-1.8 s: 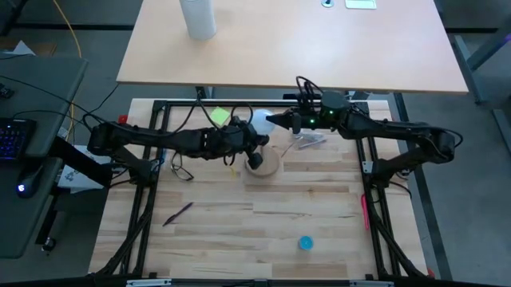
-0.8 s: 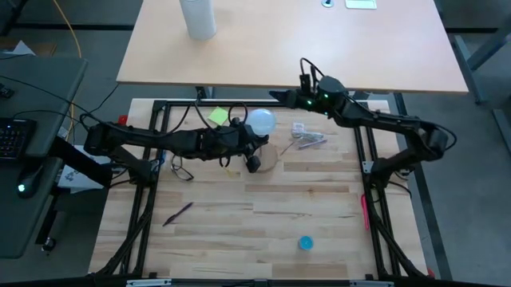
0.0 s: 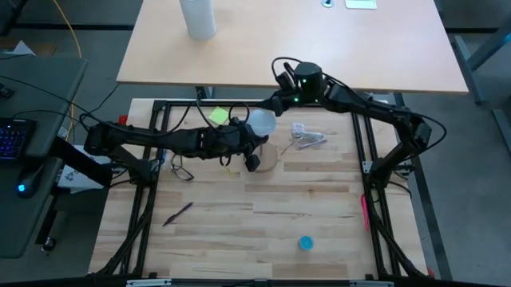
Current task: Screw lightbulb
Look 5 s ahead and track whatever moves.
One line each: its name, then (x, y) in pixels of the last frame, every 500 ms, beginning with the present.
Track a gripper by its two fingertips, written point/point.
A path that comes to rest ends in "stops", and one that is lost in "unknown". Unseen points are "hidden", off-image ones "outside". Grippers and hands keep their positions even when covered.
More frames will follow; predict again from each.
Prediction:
bundled cord with white tag: (307, 137) (307, 138) (308, 154) (306, 172) (302, 187) (297, 201) stops
light purple pen: (313, 143) (313, 143) (312, 161) (307, 181) (299, 198) (291, 215) stops
robot's left gripper: (265, 140)/(265, 140) (262, 134)/(262, 134) (260, 128)/(260, 128) (257, 120)/(257, 120) (251, 123)/(251, 123) (231, 122)/(231, 122) (188, 107)/(188, 107) (166, 92)/(166, 92) (165, 92)/(165, 92) (192, 105)/(192, 105) (238, 99)/(238, 99)
robot's right gripper: (257, 105)/(257, 105) (258, 112)/(258, 112) (270, 114)/(270, 114) (280, 128)/(280, 128) (301, 138)/(301, 138) (329, 131)/(329, 131) (351, 117)/(351, 117) (356, 108)/(356, 108) (356, 108)/(356, 108) (331, 124)/(331, 124) (276, 159)/(276, 159)

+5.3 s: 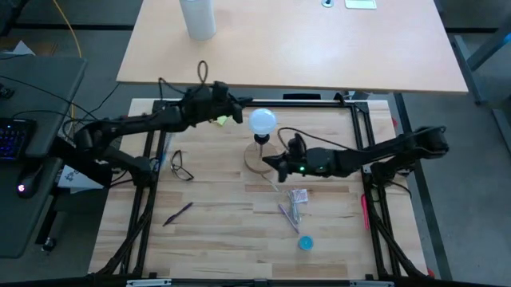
white light bulb: (262, 122) (266, 119) (264, 130) (266, 142) (267, 154) (268, 156) (268, 155) (268, 155) (267, 158) (267, 162) (269, 165)
lamp stand with round wooden base: (261, 154) (262, 153) (263, 160) (264, 171) (266, 181) (266, 183) (266, 183) (266, 183) (266, 185) stops
bundled cord with white tag: (296, 204) (296, 204) (299, 206) (303, 211) (306, 217) (307, 218) (307, 218) (307, 218) (309, 215) (311, 212) (312, 207)
robot's left gripper: (252, 99)/(252, 99) (268, 125)/(268, 125) (266, 144)/(266, 144) (268, 167)/(268, 167) (264, 162)/(264, 162) (260, 123)/(260, 123) (265, 136)/(265, 136) (266, 142)/(266, 142) (257, 152)/(257, 152) (249, 161)/(249, 161) (244, 172)/(244, 172)
robot's right gripper: (263, 158)/(263, 158) (256, 159)/(256, 159) (267, 161)/(267, 161) (278, 154)/(278, 154) (287, 166)/(287, 166) (280, 179)/(280, 179) (266, 179)/(266, 179) (267, 170)/(267, 170) (271, 169)/(271, 169) (278, 157)/(278, 157) (295, 148)/(295, 148)

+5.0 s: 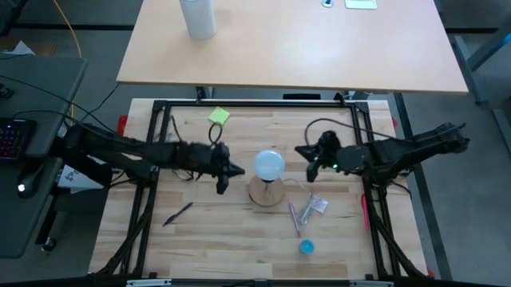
white light bulb: (269, 165) (269, 165) (269, 164) (271, 161) (273, 159) (274, 159) (273, 158) (276, 158) stops
robot's left gripper: (244, 172)/(244, 172) (262, 188)/(264, 191) (263, 179)/(268, 189) (267, 181)/(268, 184) (265, 181)/(265, 181) (267, 183)/(267, 185) (268, 170)/(272, 180) (272, 171)/(274, 179) (280, 180)/(280, 181) (277, 181)/(277, 181) (278, 184)/(278, 185)
robot's right gripper: (295, 148)/(295, 148) (307, 139)/(307, 139) (307, 140)/(307, 140) (304, 133)/(304, 133) (283, 148)/(283, 148) (283, 146)/(283, 146) (284, 141)/(284, 141) (283, 139)/(283, 139) (282, 143)/(282, 143) (281, 156)/(281, 156) (283, 161)/(283, 161)

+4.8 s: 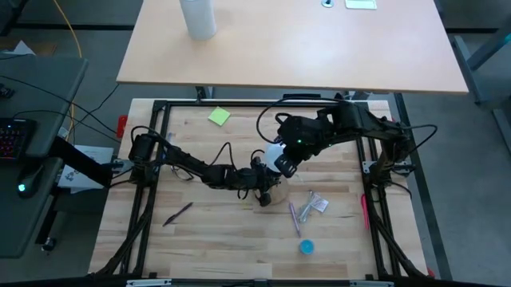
white light bulb: (279, 156) (279, 160) (279, 163) (278, 164) (277, 164) (277, 164) (277, 164) (277, 165) (277, 166) stops
robot's left gripper: (277, 182)/(277, 183) (278, 186)/(278, 187) (279, 185)/(280, 187) (274, 180)/(277, 190) (252, 176)/(254, 188) (248, 138)/(249, 139) (272, 141)/(272, 141) (273, 151)/(273, 151) (267, 161)/(267, 161) (260, 184)/(260, 184) (245, 141)/(245, 141)
robot's right gripper: (283, 158)/(283, 158) (284, 162)/(284, 162) (285, 146)/(285, 146) (288, 147)/(288, 147) (302, 144)/(302, 144) (312, 183)/(312, 183) (280, 184)/(280, 184) (283, 178)/(283, 178) (286, 173)/(286, 173) (291, 156)/(291, 156) (301, 185)/(301, 185)

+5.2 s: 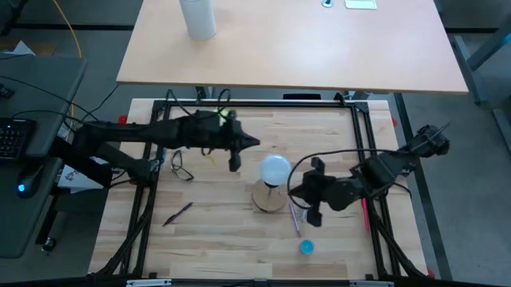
bundled cord with white tag: (309, 204) (309, 204) (304, 196) (302, 190) (302, 190) (302, 190) hidden hidden hidden hidden (298, 184)
robot's left gripper: (259, 143)/(259, 143) (267, 157)/(267, 157) (245, 169)/(245, 169) (241, 159)/(241, 159) (261, 170)/(261, 170) (250, 186)/(250, 186) (248, 156)/(248, 156) (269, 153)/(269, 153) (271, 164)/(271, 164) (246, 177)/(246, 177) (244, 141)/(244, 141)
robot's right gripper: (289, 192)/(289, 192) (280, 183)/(280, 183) (293, 169)/(293, 169) (301, 192)/(301, 192) (279, 195)/(279, 195) (291, 176)/(291, 176) (303, 192)/(303, 192) (280, 194)/(280, 194) (281, 191)/(281, 191) (298, 175)/(298, 175) (293, 193)/(293, 193)

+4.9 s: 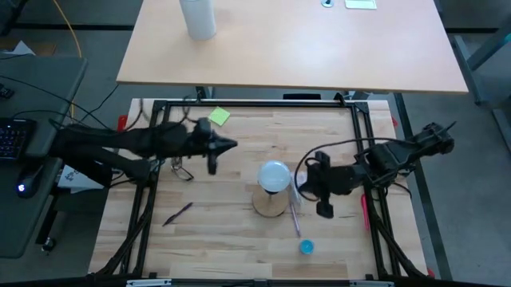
white light bulb: (274, 176) (274, 176) (273, 178) (268, 180) (268, 180) (268, 180) (264, 179) (263, 182) (263, 182) (263, 179) (255, 181)
lamp stand with round wooden base: (271, 199) (270, 199) (269, 199) (266, 201) (266, 201) (266, 201) (261, 200) (262, 203) (262, 203) (262, 202) (255, 203)
bundled cord with white tag: (298, 184) (297, 184) (289, 178) (274, 172) (274, 172) (274, 172) (267, 171) (242, 183) (242, 183) (242, 183) (227, 200)
robot's left gripper: (237, 143)/(237, 143) (271, 149)/(271, 149) (271, 167)/(271, 167) (253, 171)/(253, 171) (236, 151)/(236, 151) (265, 157)/(265, 157) (252, 171)/(252, 171) (234, 167)/(234, 167) (256, 155)/(256, 155) (260, 167)/(260, 167) (242, 183)/(242, 183)
robot's right gripper: (299, 189)/(299, 189) (277, 201)/(277, 201) (277, 194)/(277, 194) (288, 181)/(288, 181) (291, 187)/(291, 187) (274, 198)/(274, 198) (277, 187)/(277, 187) (289, 181)/(289, 181) (277, 198)/(277, 198) (267, 192)/(267, 192) (278, 175)/(278, 175)

